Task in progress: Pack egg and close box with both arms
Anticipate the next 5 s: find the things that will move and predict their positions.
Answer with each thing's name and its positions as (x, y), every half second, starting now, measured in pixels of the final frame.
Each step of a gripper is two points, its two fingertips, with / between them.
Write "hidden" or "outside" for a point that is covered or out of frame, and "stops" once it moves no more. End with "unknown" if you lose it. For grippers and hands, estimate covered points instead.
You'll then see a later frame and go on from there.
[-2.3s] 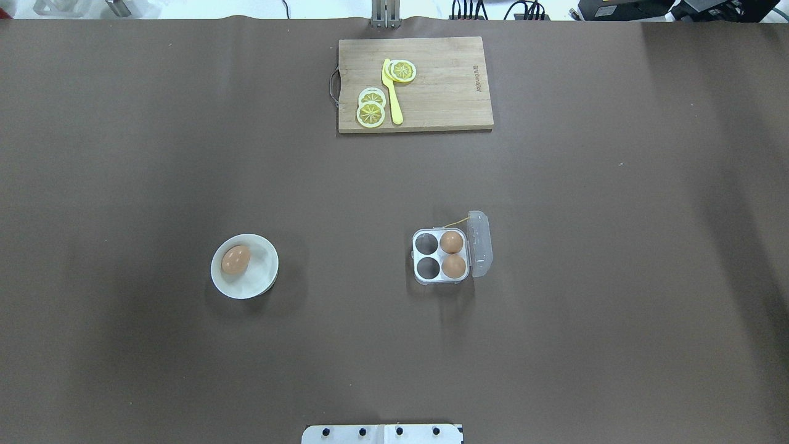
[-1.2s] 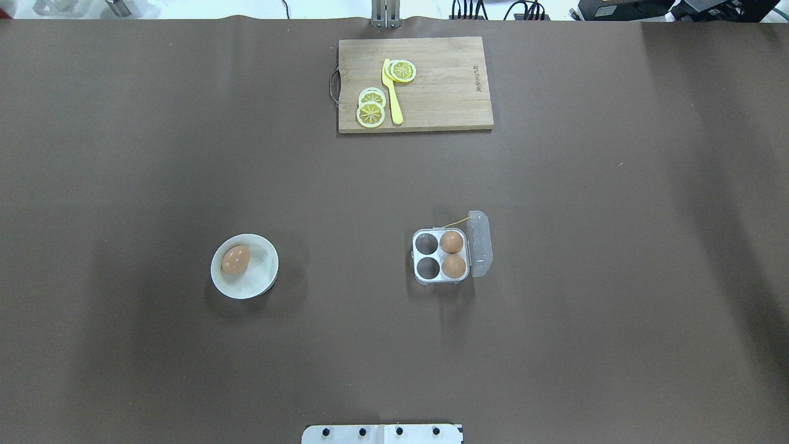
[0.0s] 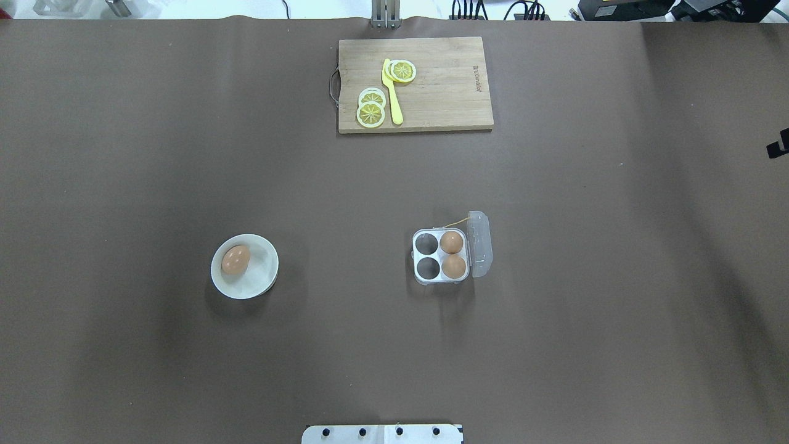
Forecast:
robot's left gripper: outside (40, 118)/(79, 135) (139, 172)/(180, 187) (187, 226)/(226, 239) (214, 244)/(252, 257) (219, 248)/(253, 258) (227, 257)/(260, 268) (231, 258)/(261, 268) (237, 260)/(260, 267) stops
robot's right gripper: (779, 153)/outside (725, 152)/(778, 153) (683, 156)/(736, 159) (667, 162)/(716, 164) (653, 164)/(705, 166) (652, 164)/(704, 167) (649, 167)/(701, 169) stops

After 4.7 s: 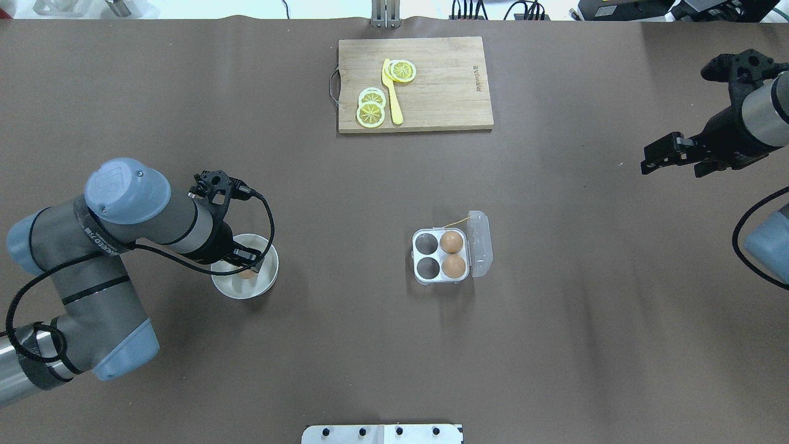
brown egg: (247, 265) (249, 263) (263, 250) (299, 224) (345, 223) (393, 234) (430, 244) (427, 251) (427, 256) (435, 258) (433, 263)
robot's left gripper: (239, 261)/(259, 267) (242, 259)/(261, 265) (250, 248)/(269, 255) (285, 225)/(302, 234) (344, 199)/(359, 210) (404, 223)/(419, 236) (421, 240)/(434, 257) (415, 245)/(427, 263) (418, 252)/(431, 270) (427, 255)/(440, 273) (426, 251)/(444, 276)

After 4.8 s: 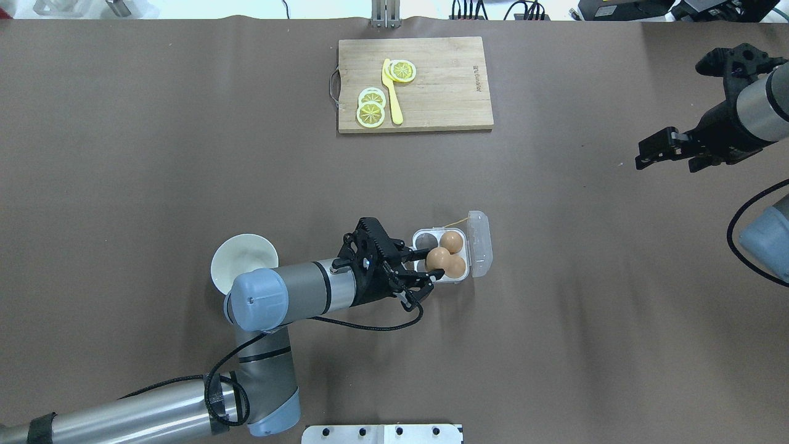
robot's left gripper: (429, 254)/(442, 272) (424, 249)/(444, 278) (423, 237)/(446, 266) (412, 208)/(444, 238) (357, 159)/(393, 181) (238, 118)/(272, 125) (141, 80)/(175, 80) (36, 49)/(73, 57) outside outside outside
robot's right gripper: (641, 164)/(692, 166) (641, 164)/(692, 166) (641, 164)/(692, 166) (641, 165)/(692, 166) (632, 174)/(680, 174) (594, 203)/(620, 202) (565, 228)/(565, 228) (526, 239)/(526, 239) (494, 244)/(494, 244) (461, 248)/(461, 248) (447, 240)/(447, 240)

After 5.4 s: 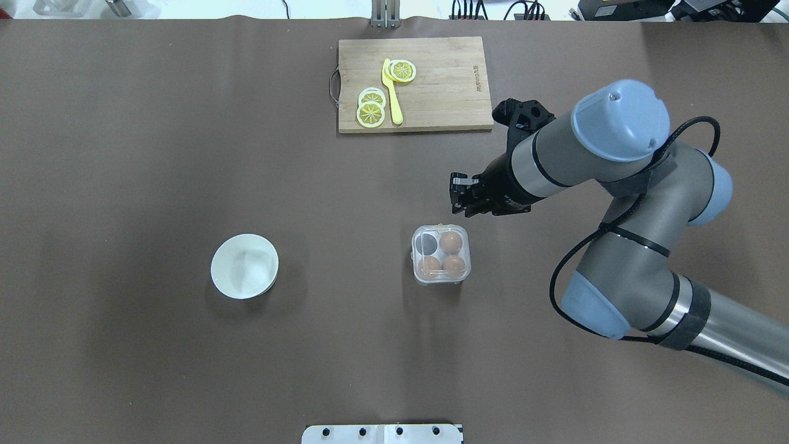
robot's right gripper: (464, 209)/(472, 211) (511, 151)/(552, 159) (613, 105)/(666, 105) (749, 94)/outside outside outside outside stops

